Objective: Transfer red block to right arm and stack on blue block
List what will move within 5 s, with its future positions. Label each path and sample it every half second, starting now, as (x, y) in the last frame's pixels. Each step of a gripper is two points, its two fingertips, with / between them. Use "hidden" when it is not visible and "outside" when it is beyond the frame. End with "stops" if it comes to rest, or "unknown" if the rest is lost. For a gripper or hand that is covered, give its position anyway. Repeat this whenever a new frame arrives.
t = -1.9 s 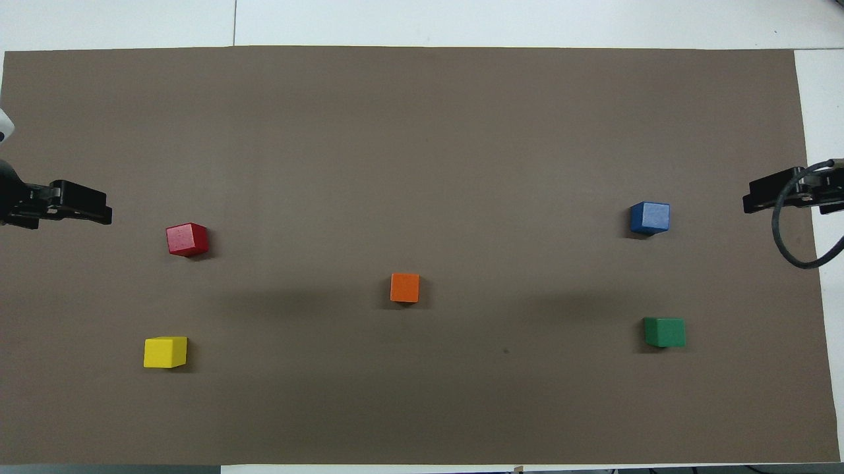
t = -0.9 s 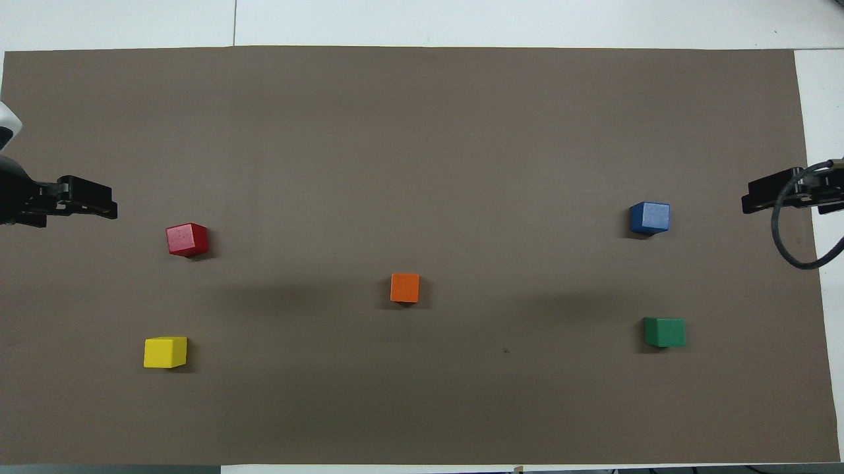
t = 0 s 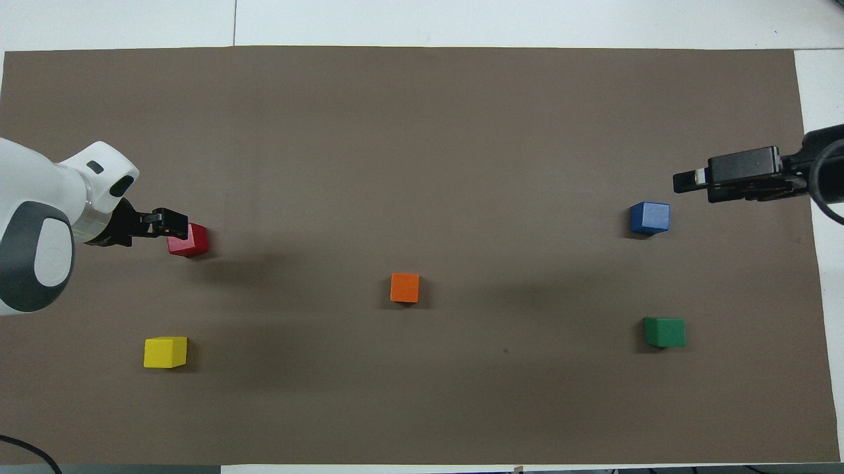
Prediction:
red block: (187, 240) (187, 240) (188, 240) (191, 240) (188, 235) (214, 223) (262, 220) (303, 237) (387, 253) (419, 252) (442, 248)
robot's left gripper: (182, 232)/(130, 238) (199, 237)/(150, 244) (207, 237)/(160, 245) (207, 243)/(181, 249) (206, 231)/(181, 247) (232, 205)/(220, 240) (279, 199)/(276, 240) (313, 215)/(317, 254) (401, 230)/(408, 270) (433, 231)/(444, 272) (454, 224)/(469, 264)
robot's right gripper: (707, 194)/(675, 184) (639, 187)/(646, 165) (585, 215)/(628, 194) (570, 234)/(634, 218) (529, 240)/(586, 222) (495, 235)/(547, 219) (470, 232)/(519, 218) (459, 228)/(506, 215) (441, 228)/(487, 217) (440, 228)/(485, 216) (436, 226)/(480, 215)

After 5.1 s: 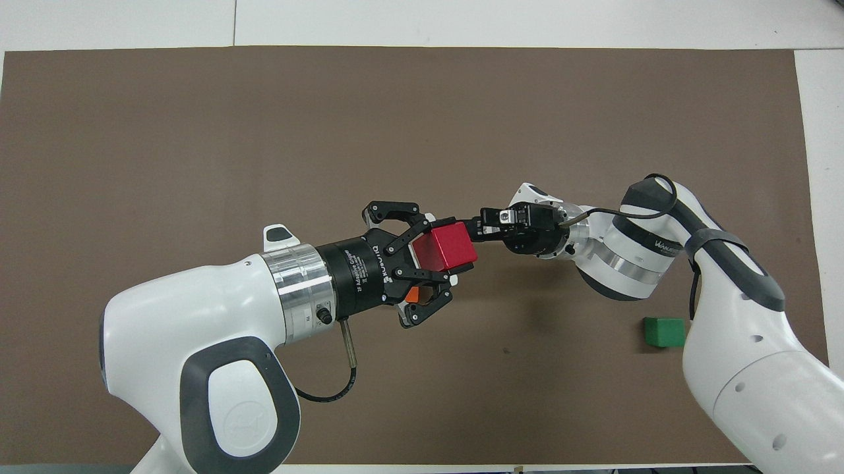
red block: (446, 248) (452, 245) (456, 243) (460, 228) (460, 227) (457, 223) (463, 202) (553, 183) (650, 176) (693, 168) (681, 171)
robot's left gripper: (453, 222)/(468, 261) (459, 218)/(474, 256) (464, 214)/(477, 252) (468, 201)/(481, 239) (467, 200)/(481, 239) (446, 180)/(470, 246) (335, 186)/(355, 252) (231, 211)/(236, 274) (191, 234)/(165, 285) (141, 246)/(93, 278) (107, 251)/(43, 268)
robot's right gripper: (436, 226)/(480, 215) (433, 227)/(477, 216) (433, 225)/(472, 215) (435, 219)/(460, 213) (434, 219)/(460, 212) (432, 215)/(456, 208) (439, 193)/(461, 183) (528, 180)/(538, 161) (645, 175)/(630, 158) (721, 157)/(685, 153) (696, 158)/(660, 160)

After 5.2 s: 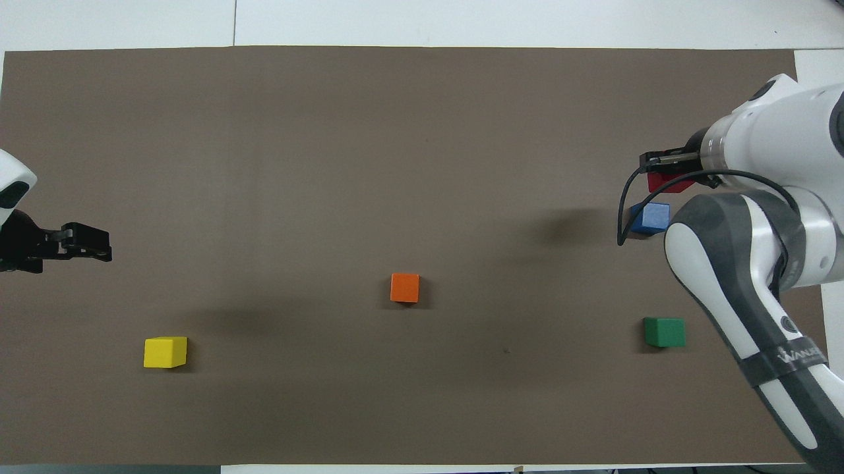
red block: (671, 175) (680, 191) (674, 205) (667, 211) stops
robot's left gripper: (103, 253)/(37, 265) (112, 237)/(47, 244) (122, 241)/(58, 247) (133, 241)/(68, 245) (130, 237)/(64, 240) (127, 235)/(61, 239) (121, 234)/(54, 238) (120, 224)/(52, 229) (129, 221)/(62, 226) (125, 215)/(58, 220) (120, 215)/(52, 221)
robot's right gripper: (684, 162)/(650, 164) (690, 183)/(659, 184) (687, 197)/(657, 197) (680, 206)/(651, 205) (676, 203)/(647, 202) (676, 203)/(647, 202) (685, 210)/(636, 209) (700, 197)/(646, 197) (743, 194)/(680, 192) (782, 208)/(714, 208) (797, 217)/(728, 217)

